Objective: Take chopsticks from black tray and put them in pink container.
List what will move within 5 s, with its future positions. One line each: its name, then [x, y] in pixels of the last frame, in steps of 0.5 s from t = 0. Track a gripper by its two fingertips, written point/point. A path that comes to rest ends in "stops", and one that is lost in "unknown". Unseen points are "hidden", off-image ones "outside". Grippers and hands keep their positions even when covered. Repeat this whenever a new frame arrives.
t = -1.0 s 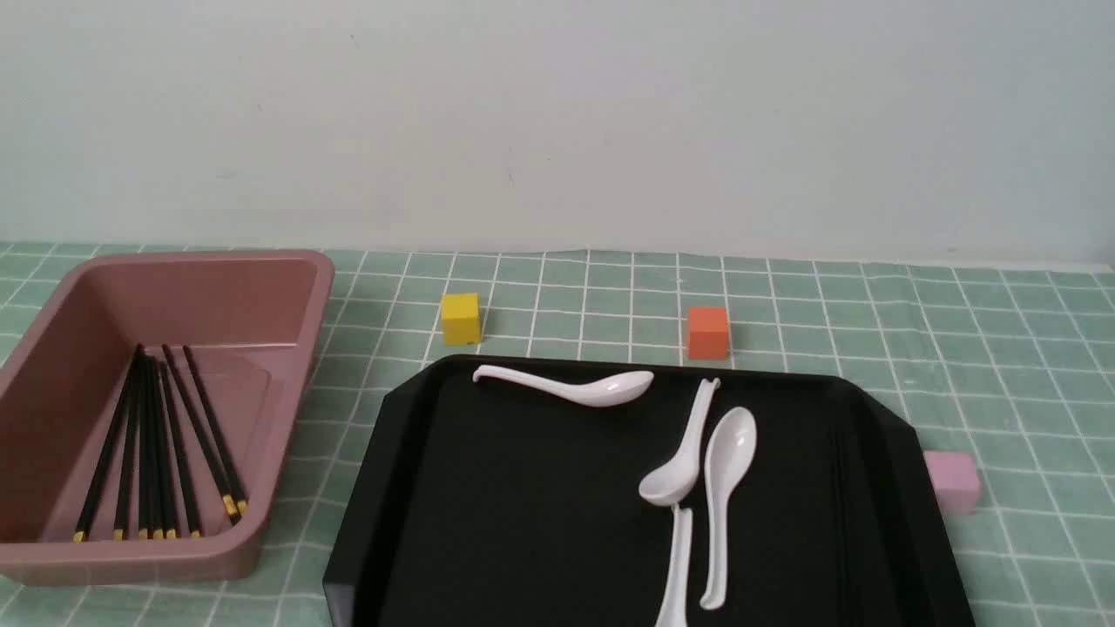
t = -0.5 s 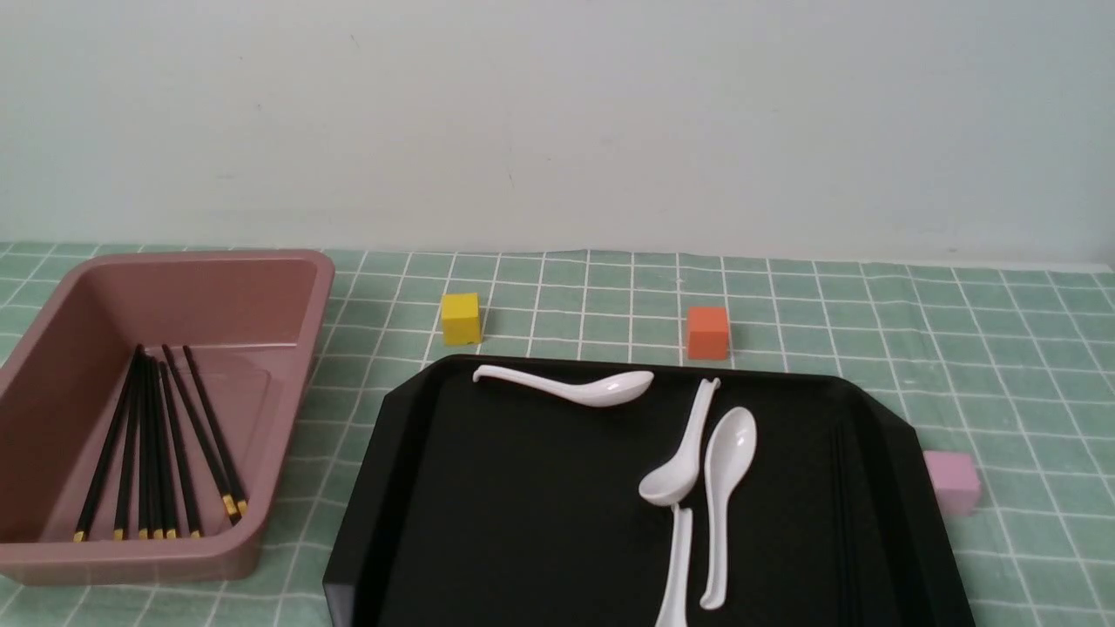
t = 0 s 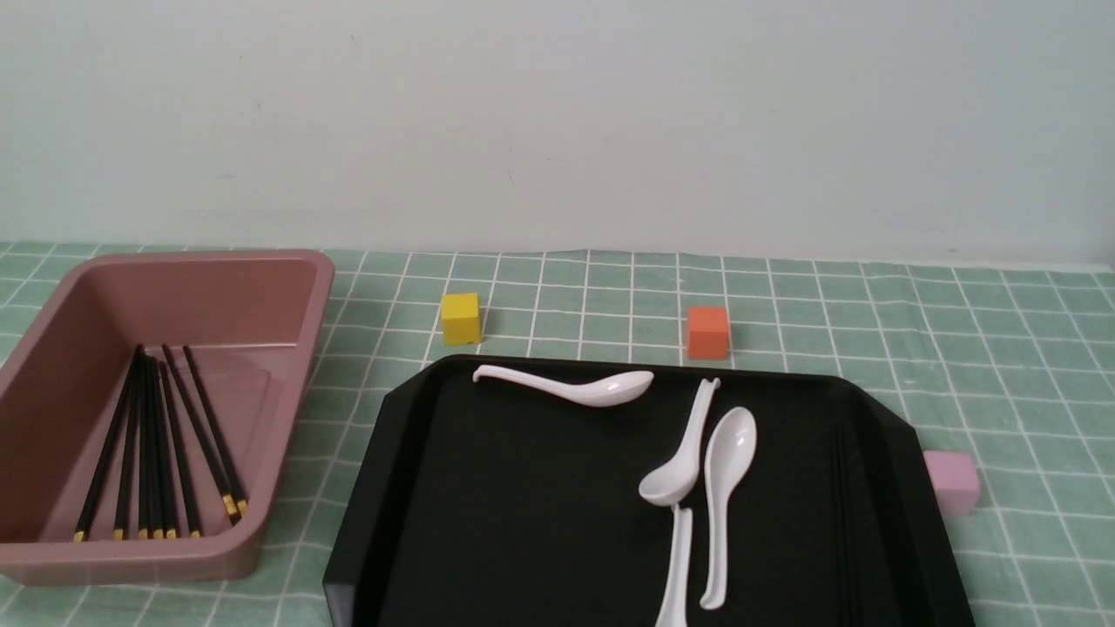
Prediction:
black chopstick: [845, 536] [845, 536] [845, 536] [845, 536] [845, 536] [845, 536] [845, 536] [834, 542] [795, 498] [577, 280] [113, 276]
robot's right gripper: outside outside outside outside [1059, 565]/[1063, 566] outside [824, 625]/outside outside [848, 619]/[867, 619] [569, 333]/[586, 337] [113, 370]/[133, 368]

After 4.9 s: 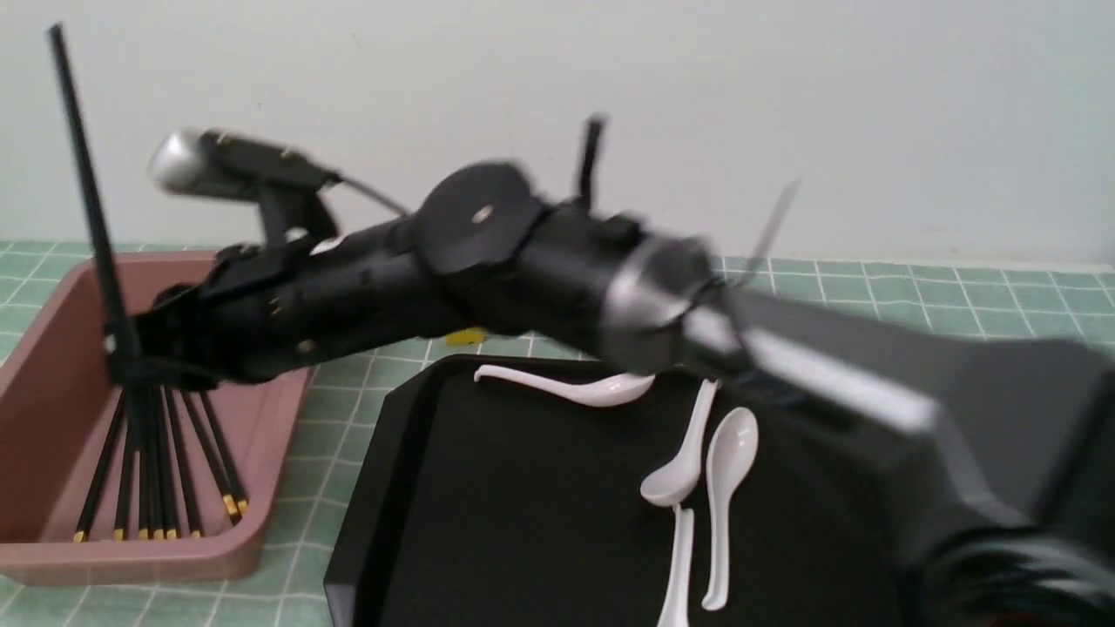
black chopstick: [103, 249] [151, 383] [171, 437] stops
robot's right gripper: [135, 358]/[154, 357] [172, 389]/[209, 383] [540, 34]/[540, 34] outside [1107, 360]/[1109, 358] [1083, 396]/[1087, 392] [1082, 398]/[1088, 390] outside outside outside outside

